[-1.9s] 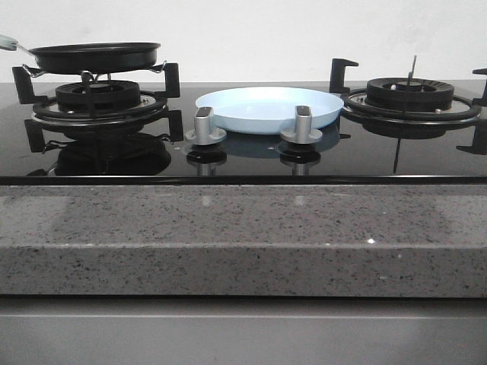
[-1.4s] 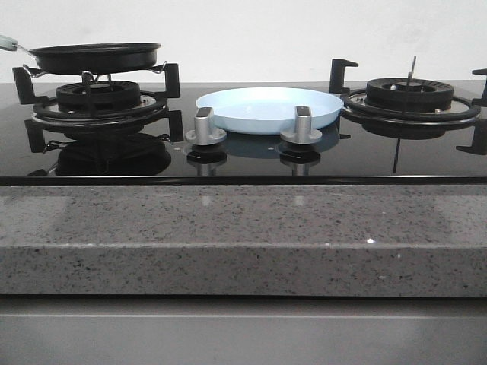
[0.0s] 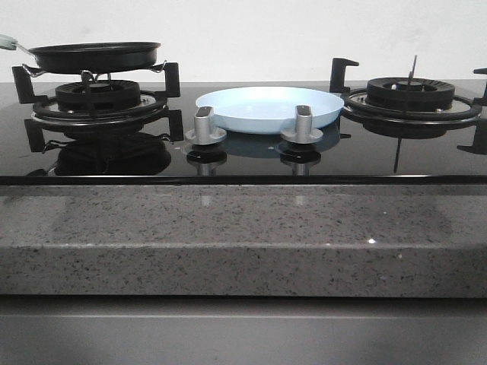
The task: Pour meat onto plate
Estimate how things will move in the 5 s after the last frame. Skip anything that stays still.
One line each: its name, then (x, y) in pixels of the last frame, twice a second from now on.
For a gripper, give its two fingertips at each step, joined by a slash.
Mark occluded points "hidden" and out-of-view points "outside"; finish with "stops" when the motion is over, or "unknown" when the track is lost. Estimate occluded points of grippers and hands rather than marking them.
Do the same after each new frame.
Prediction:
light blue plate: (269, 109) (269, 109) (269, 109) (269, 109) (269, 109) (269, 109) (269, 109) (269, 109) (267, 109) (258, 110) (255, 88)
robot's right gripper: outside outside outside outside (356, 14)/(409, 27) (311, 69)/(353, 79) (305, 90)/(345, 99) (301, 79)/(341, 88) (296, 85)/(327, 91) (300, 102)/(323, 106) (305, 84)/(307, 85)

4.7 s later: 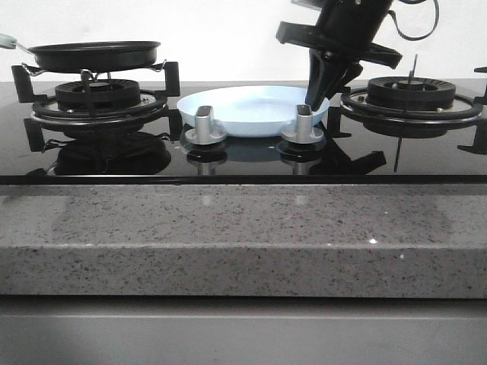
light blue plate: (253, 111) (255, 74) (275, 47) (277, 57) (273, 71) stops
robot's right gripper: (308, 103)/(310, 103) (308, 64)/(310, 64) (332, 1)/(335, 2) (359, 51)/(362, 52) (349, 51)/(351, 52) stops

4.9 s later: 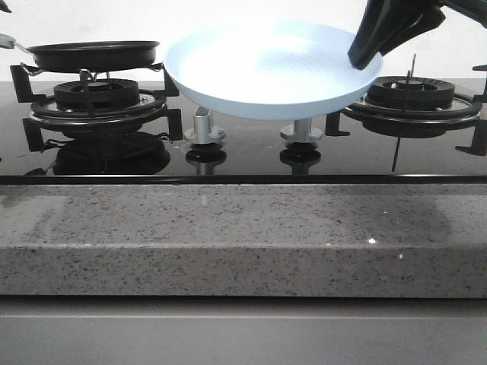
black frying pan: (93, 57) (92, 55) (92, 52) (79, 33) (117, 9) (175, 0) (230, 0) (249, 0) stops
brown meat pieces: hidden (101, 53) (99, 51) (90, 30) hidden hidden (259, 0) (260, 6) (258, 38) (260, 69) (265, 79)

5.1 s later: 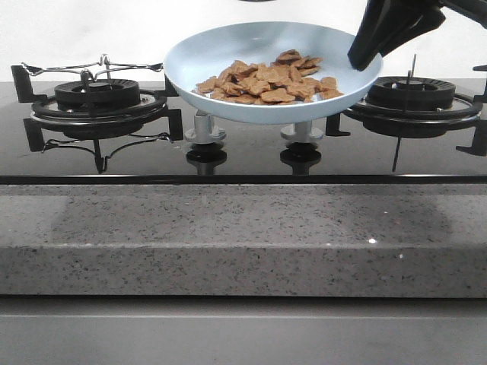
black frying pan: (250, 0) hidden (79, 0) (82, 19) (86, 52) (87, 55) stops

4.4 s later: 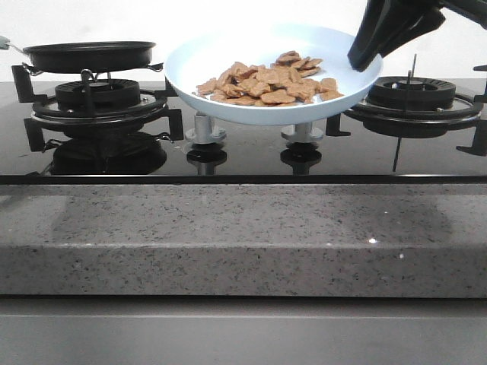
light blue plate: (273, 74) (273, 74) (273, 74) (273, 74) (266, 58) (255, 52) (254, 89) (255, 106) (253, 109) stops
brown meat pieces: (266, 81) (266, 81) (266, 81) (266, 81) (259, 66) (250, 58) (253, 93) (253, 108) (253, 111) stops
robot's right gripper: (349, 54)/(352, 55) (349, 54)/(352, 55) (349, 54)/(352, 55) (349, 54)/(352, 55) (348, 51)/(351, 52) (314, 27)/(316, 28) (309, 79)/(311, 80) (309, 91)/(312, 92) (298, 86)/(323, 96) (309, 65)/(337, 75) outside

